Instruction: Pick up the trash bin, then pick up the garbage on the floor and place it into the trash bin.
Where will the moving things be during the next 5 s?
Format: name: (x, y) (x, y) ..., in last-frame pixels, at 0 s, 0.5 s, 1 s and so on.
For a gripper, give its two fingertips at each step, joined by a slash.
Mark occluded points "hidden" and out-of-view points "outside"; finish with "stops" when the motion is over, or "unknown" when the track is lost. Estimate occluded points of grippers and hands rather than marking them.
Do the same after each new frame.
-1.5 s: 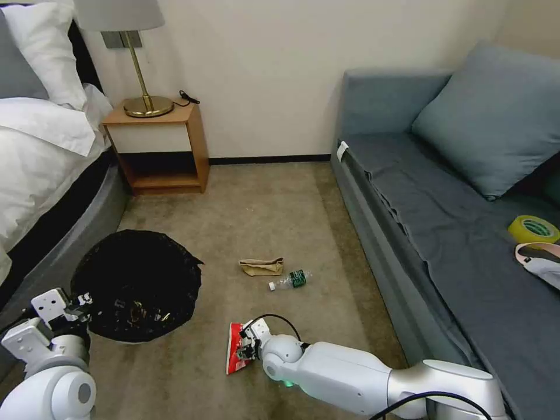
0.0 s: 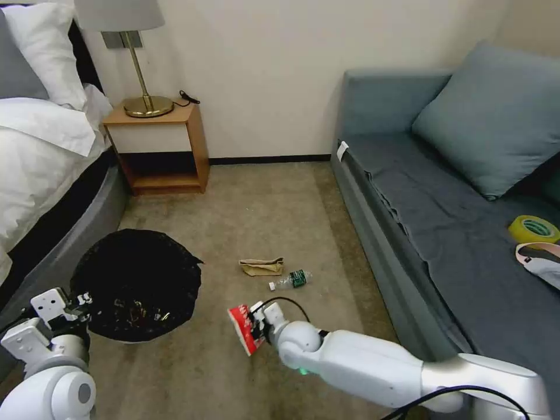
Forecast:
trash bin with black liner: (136, 286) (139, 288) (142, 289) (148, 290) (157, 290) (161, 291) (162, 291) (158, 291) (151, 290) (153, 288) (154, 286)
red and white snack packet: (247, 328) (237, 294) (228, 260) (202, 259) (166, 280) (170, 300) (180, 315) (176, 313) (171, 312) (173, 309) (174, 308)
robot's left gripper: (81, 290)/(84, 289) (84, 292)/(86, 291) (88, 293)/(90, 292) (98, 293)/(100, 292) (107, 292)/(109, 291) (113, 292)/(115, 291) (112, 292)/(114, 291) (106, 293)/(108, 292) (99, 293)/(101, 292) (101, 290)/(103, 289) (103, 288)/(105, 287)
robot's right gripper: (251, 323)/(251, 323) (274, 289)/(273, 289) (258, 245)/(258, 245) (196, 245)/(196, 245) (170, 275)/(170, 275) (169, 281)/(166, 284) (178, 267)/(155, 284) (236, 200)/(201, 221) (349, 183)/(308, 194) (363, 223)/(319, 229) (350, 233)/(306, 240)

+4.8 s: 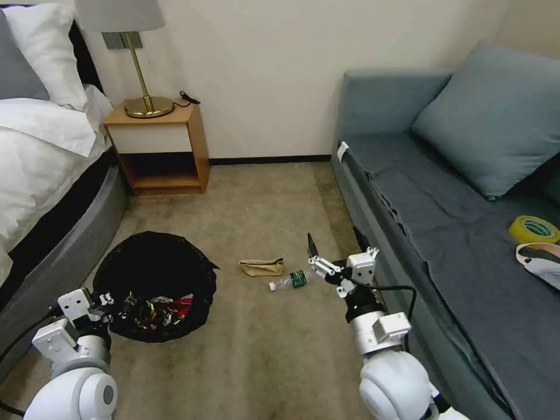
clear plastic bottle with green label: (291, 280) (292, 283) (292, 286) (292, 288) (293, 292) (293, 297) (295, 311) (295, 324) (296, 331) stops
crumpled brown paper bag: (262, 267) (262, 269) (262, 272) (263, 274) (263, 277) (262, 282) (261, 295) (261, 307) (261, 312) stops
robot's right gripper: (352, 233)/(308, 240) (346, 230)/(304, 239) (337, 232)/(296, 243) (336, 232)/(295, 242) (334, 235)/(293, 246) (329, 235)/(290, 246) (329, 236)/(289, 248) (328, 239)/(289, 250) (320, 235)/(283, 249) (302, 224)/(278, 247) (288, 269)/(286, 300)

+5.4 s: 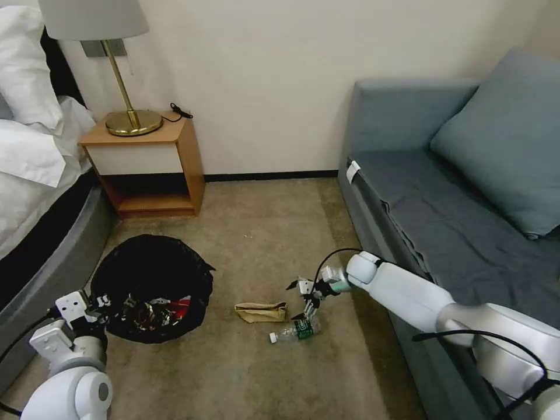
trash bin with black liner: (152, 289) (152, 290) (152, 292) (152, 292) (152, 292) (153, 291) (157, 292) (159, 297) (164, 293) stops
red and white snack packet: (172, 310) (172, 311) (172, 313) (172, 313) (172, 312) (173, 312) (176, 314) (178, 318) (181, 314) stops
clear plastic bottle with green label: (296, 331) (296, 331) (296, 331) (295, 332) (295, 332) (293, 326) (298, 299) (248, 235) (170, 248) (163, 264) (159, 289)
robot's left gripper: (100, 291)/(102, 290) (100, 294)/(102, 293) (100, 295)/(102, 294) (100, 294)/(101, 293) (101, 294)/(103, 293) (101, 293)/(103, 292) (106, 294)/(108, 293) (109, 296)/(111, 295) (113, 293)/(115, 292) stops
robot's right gripper: (289, 288)/(293, 318) (291, 303)/(297, 331) (294, 314)/(299, 343) (294, 318)/(299, 347) (295, 325)/(297, 343) (292, 328)/(292, 335) (297, 293)/(296, 300) (245, 233)/(242, 241) (172, 249)/(166, 257) (168, 266)/(162, 274) (177, 259)/(157, 286)

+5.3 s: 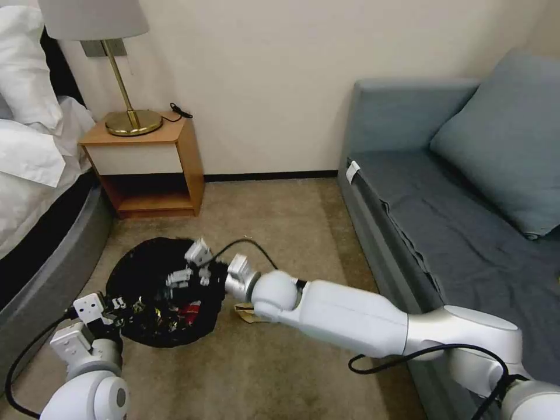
crumpled brown paper bag: (261, 312) (261, 312) (261, 312) (261, 312) (261, 312) (260, 326) (260, 341) stops
robot's right gripper: (179, 241)/(155, 271) (251, 180)/(219, 203) (368, 183)/(325, 190) (367, 214)/(322, 221) (351, 222)/(307, 231) (347, 223)/(304, 232) (322, 215)/(284, 231) (281, 238)/(256, 261) (274, 286)/(261, 315) (275, 300)/(269, 330) (275, 315)/(269, 345)

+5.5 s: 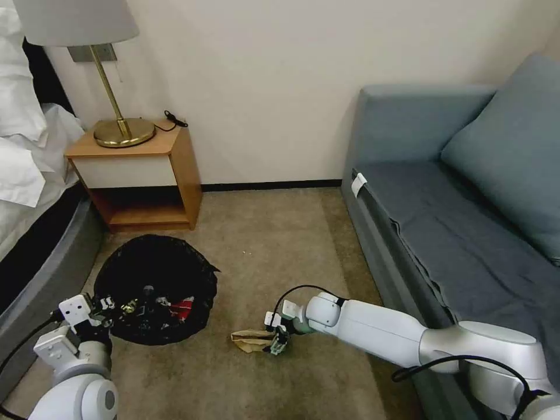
trash bin with black liner: (155, 290) (154, 290) (155, 291) (156, 291) (157, 291) (157, 291) (162, 291) (168, 292) (169, 291) stops
red and white snack packet: (177, 309) (176, 310) (177, 310) (177, 310) (178, 310) (178, 310) (182, 312) (187, 313) (189, 312) stops
clear plastic bottle with green label: (148, 300) (147, 301) (148, 301) (149, 301) (150, 301) (150, 301) (154, 303) (159, 303) (162, 301) stops
crumpled brown paper bag: (260, 341) (260, 341) (260, 338) (263, 330) (266, 322) (270, 313) (257, 262) (201, 244) (166, 266) (163, 271) (173, 279)
robot's left gripper: (103, 291)/(105, 291) (102, 292)/(104, 291) (102, 293)/(104, 292) (102, 293)/(104, 292) (105, 292)/(107, 291) (106, 292)/(108, 291) (111, 292)/(113, 292) (118, 292)/(120, 291) (121, 290)/(123, 290) (123, 289)/(125, 289) (125, 290)/(127, 289)
robot's right gripper: (271, 319)/(265, 349) (274, 319)/(267, 348) (276, 317)/(269, 345) (271, 325)/(268, 338) (269, 330)/(269, 330) (278, 317)/(278, 317) (266, 268)/(266, 268) (212, 251)/(212, 251) (181, 282)/(181, 282) (182, 276)/(177, 282) (191, 264)/(171, 289)

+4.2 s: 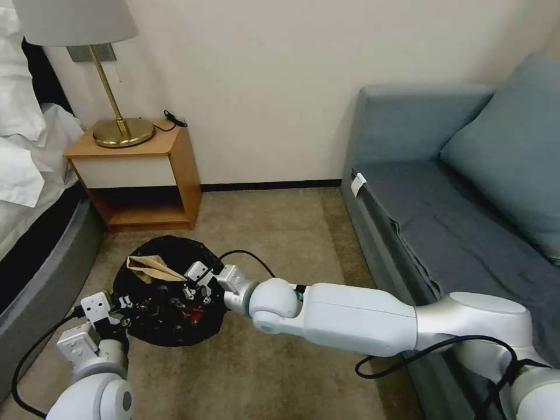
trash bin with black liner: (170, 291) (173, 291) (173, 292) (173, 302) (176, 315) (177, 325) stops
red and white snack packet: (190, 312) (192, 313) (193, 313) (195, 315) (195, 322) (194, 331) stops
crumpled brown paper bag: (159, 272) (166, 271) (178, 288) (185, 300) (191, 311) (191, 322) stops
robot's left gripper: (121, 290)/(123, 289) (125, 290)/(127, 289) (125, 291)/(127, 290) (126, 307)/(127, 306) (132, 325)/(133, 323) (134, 335)/(135, 333) (128, 334)/(136, 325) (107, 303)/(141, 288) (113, 276)/(158, 272) (129, 266)/(175, 267) (128, 269)/(176, 271)
robot's right gripper: (178, 281)/(178, 281) (186, 270)/(175, 285) (192, 254)/(167, 285) (210, 212)/(180, 242) (229, 212)/(199, 241) (236, 217)/(207, 245) (240, 222)/(211, 249) (248, 216)/(217, 240) (317, 175)/(278, 189) (403, 175)/(354, 179) (420, 212)/(369, 208)

